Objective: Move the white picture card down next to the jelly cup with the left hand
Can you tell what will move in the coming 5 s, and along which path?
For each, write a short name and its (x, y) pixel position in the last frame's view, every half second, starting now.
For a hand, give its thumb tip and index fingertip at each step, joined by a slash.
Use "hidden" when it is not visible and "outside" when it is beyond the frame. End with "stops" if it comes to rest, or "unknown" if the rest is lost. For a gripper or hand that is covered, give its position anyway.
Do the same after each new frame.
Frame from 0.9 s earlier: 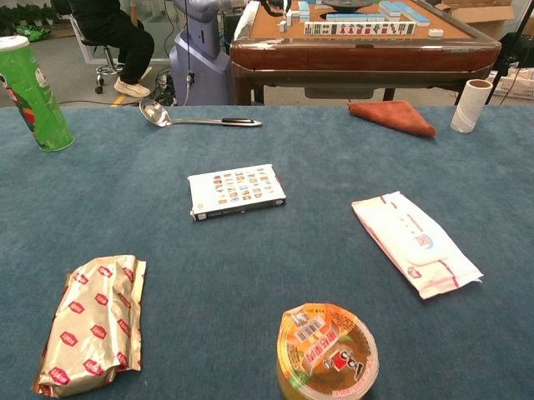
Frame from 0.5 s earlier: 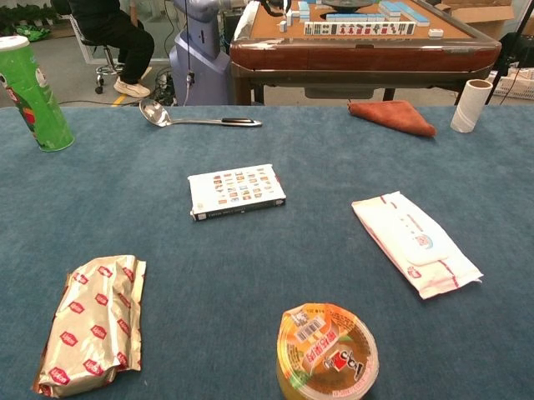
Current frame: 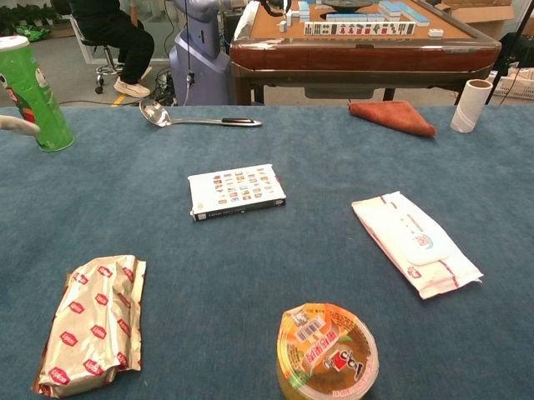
white picture card box: (236, 192) (236, 192) (236, 192) (236, 192) (236, 192) (236, 192) (237, 199) (236, 214) (234, 222) (230, 230) (228, 247)
left robot hand: (0, 183)/(38, 131) (98, 176)/(132, 138) (148, 164)/(178, 146) (176, 169)/(204, 152) (198, 170)/(222, 159) (207, 169)/(228, 169) (217, 172)/(236, 177) (229, 171)/(248, 184) (227, 180)/(246, 191) (215, 190)/(234, 201) (206, 198)/(223, 216)

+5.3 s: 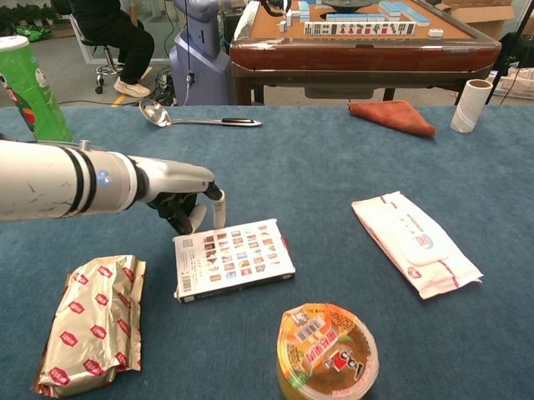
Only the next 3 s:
white picture card box: (232, 260) (236, 266) (238, 270) (242, 287) (245, 302) stops
left robot hand: (204, 206)/(219, 228) (214, 209)/(232, 232) (214, 210)/(233, 230) (218, 228)/(236, 248) (206, 217)/(230, 222) (112, 184)/(148, 153) (5, 173)/(45, 132)

